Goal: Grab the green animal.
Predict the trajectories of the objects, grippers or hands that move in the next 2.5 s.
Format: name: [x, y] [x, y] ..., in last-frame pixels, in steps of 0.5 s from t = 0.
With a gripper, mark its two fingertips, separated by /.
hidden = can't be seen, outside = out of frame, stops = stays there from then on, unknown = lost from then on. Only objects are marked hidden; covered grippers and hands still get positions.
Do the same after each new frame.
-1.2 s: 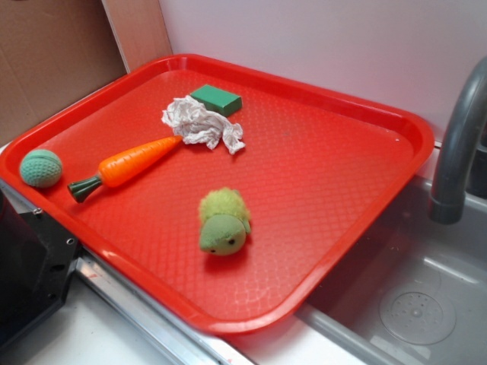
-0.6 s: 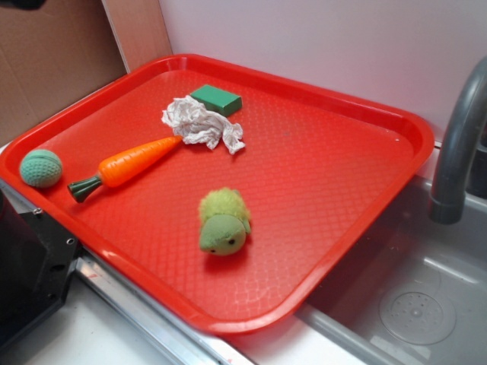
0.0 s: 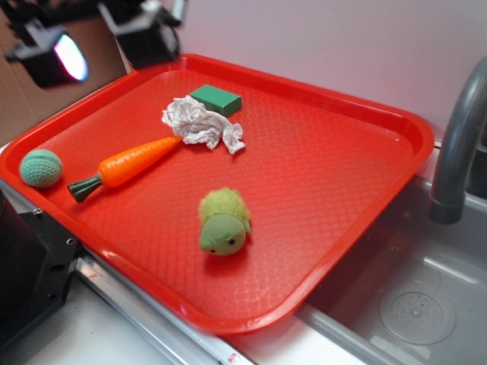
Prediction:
green plush turtle: [224, 222] [224, 222] [222, 222] [220, 222] [210, 200] [183, 154]
robot's right gripper: [83, 75]/[156, 58] [172, 151]/[245, 141] [198, 208]/[267, 208] [198, 230]/[263, 233] [203, 227]/[248, 230] [183, 152]/[225, 160]

